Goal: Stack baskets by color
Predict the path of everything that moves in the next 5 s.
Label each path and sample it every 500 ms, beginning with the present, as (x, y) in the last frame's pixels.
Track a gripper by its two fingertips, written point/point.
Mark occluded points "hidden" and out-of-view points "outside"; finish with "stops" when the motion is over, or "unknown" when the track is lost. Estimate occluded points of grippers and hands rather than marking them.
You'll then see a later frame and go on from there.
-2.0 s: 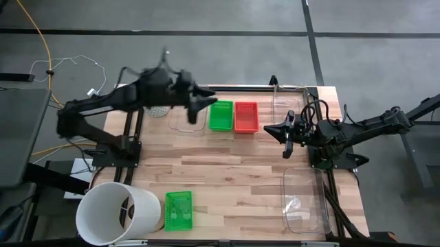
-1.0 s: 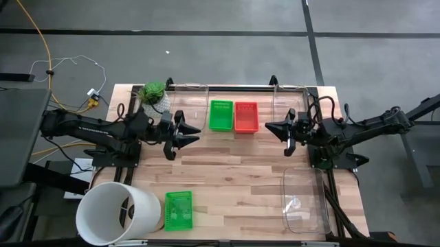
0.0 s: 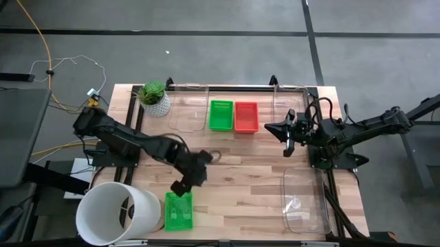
green plastic basket: (179, 211) (179, 211) (179, 211) (187, 210) (207, 179) (232, 114) (229, 113) (226, 112) (224, 112) (223, 115) (222, 115)
robot's left gripper: (205, 180)/(201, 186) (195, 198)/(188, 200) (194, 198)/(188, 201) (196, 197)/(195, 197) (212, 170)/(212, 170) (214, 101)/(214, 101) (214, 114)/(214, 114) (212, 117)/(212, 117) (212, 117)/(212, 117) (211, 118)/(214, 118) (216, 113)/(222, 114)

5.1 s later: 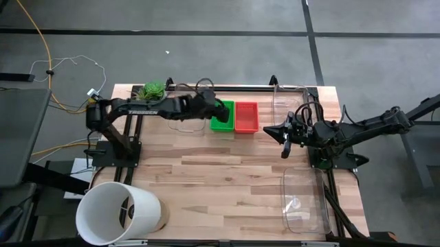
clear plastic container: (305, 200) (305, 200) (305, 200) (305, 200) (305, 200) (305, 200) (305, 200) (305, 200) (305, 200) (296, 192) (274, 172)
robot's left gripper: (220, 109)/(226, 111) (216, 97)/(217, 104) (211, 117)/(211, 125) (193, 119)/(192, 126) stops
robot's right gripper: (264, 129)/(264, 129) (264, 127)/(264, 127) (265, 124)/(265, 124) (266, 122)/(266, 122) (266, 121)/(266, 121) (265, 154)/(265, 152) (268, 172)/(271, 169) (284, 195)/(290, 193) (281, 191)/(287, 190) (282, 191)/(284, 190) (259, 173)/(259, 173)

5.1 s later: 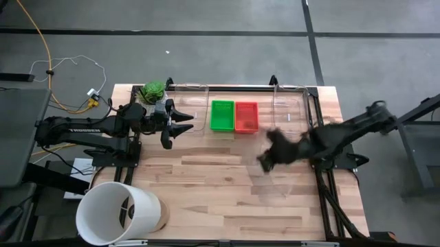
clear plastic container: (269, 168) (277, 112) (309, 91) (302, 101) (296, 111) (296, 116) stops
clear plastic container: (291, 111) (291, 111) (291, 111) (292, 112) (293, 113) (295, 117) stops
robot's right gripper: (258, 160)/(258, 160) (273, 93)/(273, 93) (287, 78)/(287, 78) (283, 91)/(283, 91) (281, 98)/(281, 98) (280, 105)/(280, 105) (278, 108)/(278, 108) (275, 107)/(282, 108) (269, 100)/(278, 100) (274, 98)/(283, 98) (268, 99)/(276, 99)

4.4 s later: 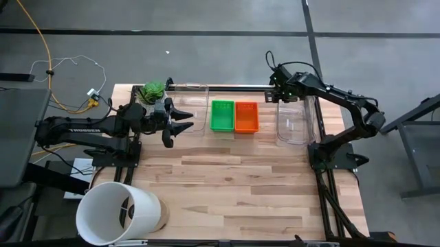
clear plastic container: (189, 108) (189, 108) (189, 108) (189, 108) (189, 108) (189, 108) (189, 108) (189, 109) (191, 110) (196, 106) (209, 93)
robot's left gripper: (193, 116)/(193, 123) (193, 115)/(194, 122) (193, 115)/(194, 122) (193, 112)/(194, 118) (187, 101)/(193, 105) (174, 110)/(180, 112) (169, 119)/(176, 120) (171, 118)/(175, 118) (173, 122)/(174, 123) (172, 116)/(172, 116) (177, 97)/(177, 97)
robot's right gripper: (275, 100)/(283, 100) (270, 99)/(278, 100) (265, 96)/(274, 96) (279, 92)/(287, 90) (283, 98)/(291, 94) (294, 106)/(301, 102) (292, 106)/(299, 102) (287, 108)/(294, 104) (285, 111)/(292, 107) (284, 113)/(291, 108) (282, 109)/(289, 104)

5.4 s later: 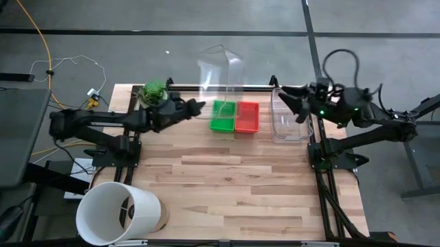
clear plastic container: (291, 114) (291, 114) (291, 114) (289, 115) (286, 116) (282, 117) (279, 118) stops
clear plastic container: (291, 117) (291, 117) (291, 117) (289, 117) (286, 118) (282, 119) (279, 120) (276, 121) stops
clear plastic container: (219, 83) (259, 88) (281, 99) (285, 106) (285, 112) (283, 114) (280, 114) (278, 114) stops
robot's left gripper: (204, 102)/(204, 102) (242, 108)/(242, 108) (266, 117)/(266, 117) (269, 122)/(269, 122) (265, 123)/(265, 123) (265, 116)/(265, 116) (258, 118)/(258, 118) (256, 118)/(256, 118) (254, 116)/(258, 118) (252, 86)/(258, 90) (237, 78)/(240, 85)
robot's right gripper: (279, 94)/(282, 89) (288, 83)/(289, 77) (289, 82)/(290, 76) (286, 83)/(287, 77) (285, 84)/(286, 78) (284, 85)/(286, 79) (284, 84)/(286, 78) (283, 84)/(286, 78) (283, 85)/(286, 79) (284, 81)/(288, 76) (281, 88)/(287, 83)

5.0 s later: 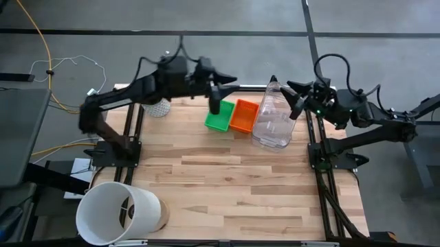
robot's left gripper: (237, 78)/(240, 85) (208, 97)/(207, 103) (201, 102)/(199, 109) stops
robot's right gripper: (281, 88)/(287, 83) (283, 91)/(291, 86) (287, 92)/(295, 85) (287, 92)/(291, 87) (290, 89)/(290, 89) (287, 89)/(287, 89) (287, 94)/(287, 94) (282, 97)/(282, 97) (283, 96)/(283, 96) (282, 97)/(284, 95) (280, 97)/(284, 92)

